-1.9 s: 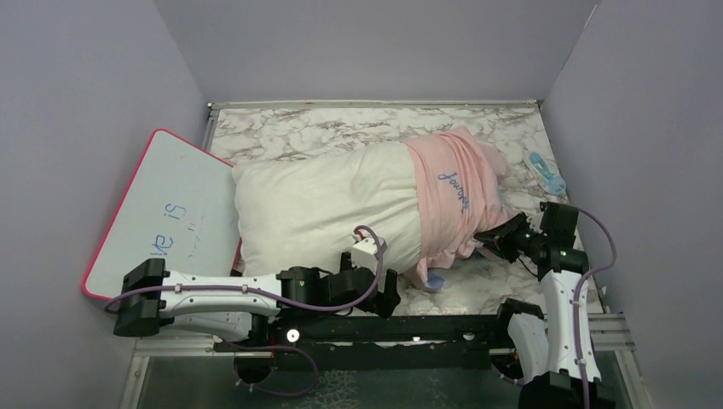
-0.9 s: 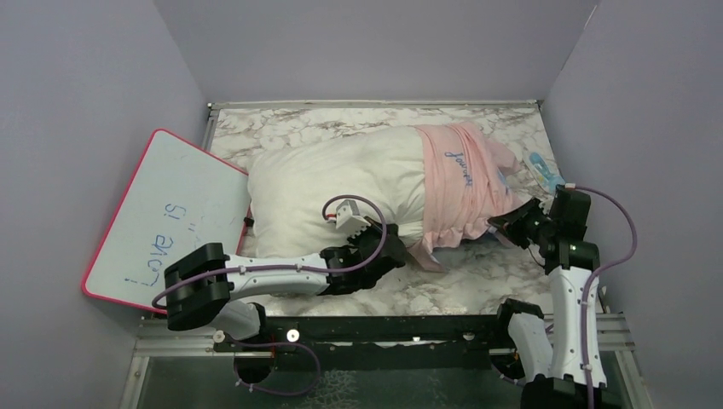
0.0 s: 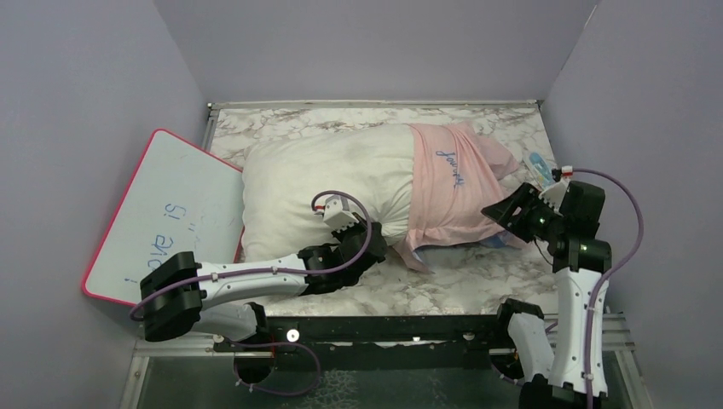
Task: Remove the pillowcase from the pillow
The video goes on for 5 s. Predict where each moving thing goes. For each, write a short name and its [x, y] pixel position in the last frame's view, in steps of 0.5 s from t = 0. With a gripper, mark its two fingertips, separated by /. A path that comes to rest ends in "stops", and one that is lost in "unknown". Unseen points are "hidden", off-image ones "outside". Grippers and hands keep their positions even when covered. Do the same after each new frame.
pink pillowcase: [461, 190] [460, 189] [462, 187] [466, 184] [464, 189] [465, 190] [468, 188] [471, 187] [474, 187] [478, 190] [478, 193]
robot's left gripper: [378, 224]/[378, 224] [379, 225]/[379, 225] [379, 224]/[379, 224] [372, 221]/[372, 221] [374, 224]/[374, 224] [376, 223]/[376, 223] [376, 223]/[376, 223] [368, 222]/[368, 222] [369, 226]/[369, 226] [378, 220]/[405, 230] [420, 217]/[442, 243]
robot's right gripper: [484, 209]/[497, 219] [461, 230]/[472, 243] [475, 224]/[475, 224] [494, 204]/[499, 208] [465, 218]/[478, 231] [454, 230]/[464, 243] [435, 231]/[442, 238] [483, 215]/[483, 215] [488, 193]/[506, 202] [456, 182]/[480, 189] [482, 198]/[489, 201]

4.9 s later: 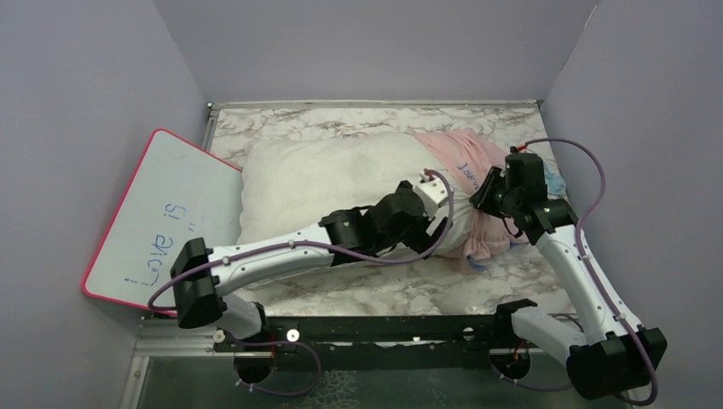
white pillow: [361, 202] [361, 202] [361, 202] [361, 200] [361, 198] [361, 199] [360, 200] [361, 197] [352, 197] [352, 211] [354, 216]
pink pillowcase: [478, 193] [477, 194] [479, 194] [477, 190] [476, 188] [478, 187] [478, 187] [479, 188] [495, 194] [501, 197] [500, 198]
robot's left gripper: [416, 213]/[440, 237] [437, 230]/[444, 242] [436, 230]/[436, 230] [435, 224]/[435, 224] [414, 207]/[414, 207] [431, 207]/[451, 231] [456, 216]/[471, 248] [457, 211]/[457, 211] [442, 220]/[442, 220] [436, 207]/[449, 224] [410, 145]/[437, 162]
robot's right gripper: [474, 199]/[482, 202] [478, 205]/[499, 218] [468, 239]/[484, 255] [480, 233]/[480, 233] [497, 212]/[497, 212] [489, 208]/[489, 208] [480, 211]/[480, 211] [488, 205]/[488, 205] [515, 178]/[516, 180] [489, 154]/[505, 172] [471, 171]/[471, 171]

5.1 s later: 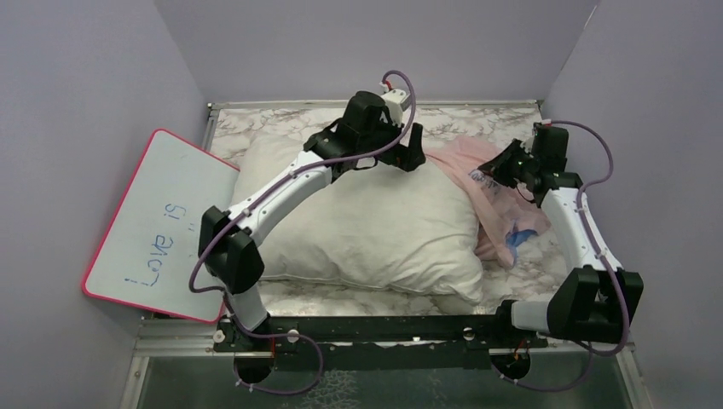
white pillow: [355, 217] [355, 222] [355, 223] [352, 223] [351, 221] [350, 217] [343, 201] [338, 189] stops
pink pillowcase: [499, 198] [505, 202] [508, 204] [509, 206] [511, 206] [512, 204] [504, 207] [495, 211] [488, 211] [491, 210] [503, 210]
robot's left gripper: [399, 148]/[426, 160] [406, 178]/[406, 178] [398, 169]/[398, 169] [388, 154]/[411, 164] [436, 171]/[456, 191] [438, 183]/[438, 183] [412, 137]/[412, 137] [392, 119]/[392, 119] [393, 116]/[393, 116] stops
robot's right gripper: [480, 168]/[481, 168] [522, 157]/[522, 157] [525, 158]/[544, 174] [476, 180]/[493, 194] [495, 186]/[495, 186] [529, 176]/[529, 176] [517, 187]/[517, 187] [464, 204]/[465, 204] [422, 223]/[438, 228] [439, 221]/[448, 224] [493, 194]/[493, 194]

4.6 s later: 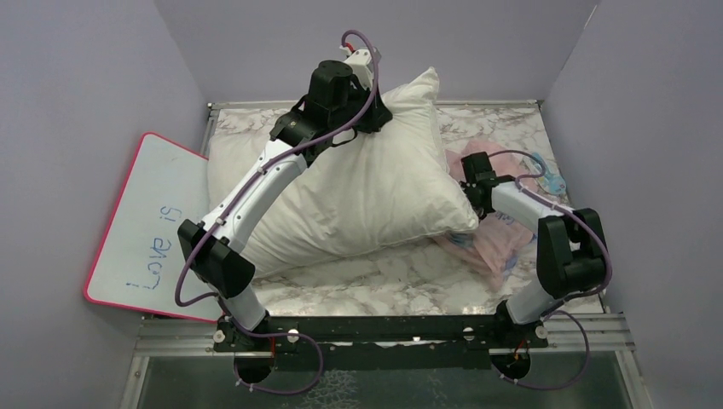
white pillow: [337, 188] [337, 188] [338, 190] [338, 190] [338, 190] [340, 191] [350, 189] [354, 191] stops
pink pillowcase: [491, 210] [506, 210] [510, 212] [511, 212] [521, 184] [548, 174] [535, 211] [528, 224] stops
robot's left gripper: [389, 113]/[389, 113] [389, 115]/[389, 115] [392, 119]/[392, 119] [393, 119]/[393, 119] [393, 121]/[393, 121] [401, 127]/[401, 127] [423, 122]/[423, 122] [418, 123]/[435, 125] [388, 98]/[415, 106] [308, 146]/[343, 147] [264, 158]/[301, 149]
robot's right gripper: [454, 220]/[454, 220] [531, 189]/[531, 189] [473, 197]/[499, 213] [448, 201]/[475, 211] [497, 183]/[497, 183] [581, 156]/[581, 156] [530, 197]/[535, 200] [525, 173]/[549, 186] [470, 162]/[491, 173] [452, 185]/[474, 194] [460, 147]/[483, 148]

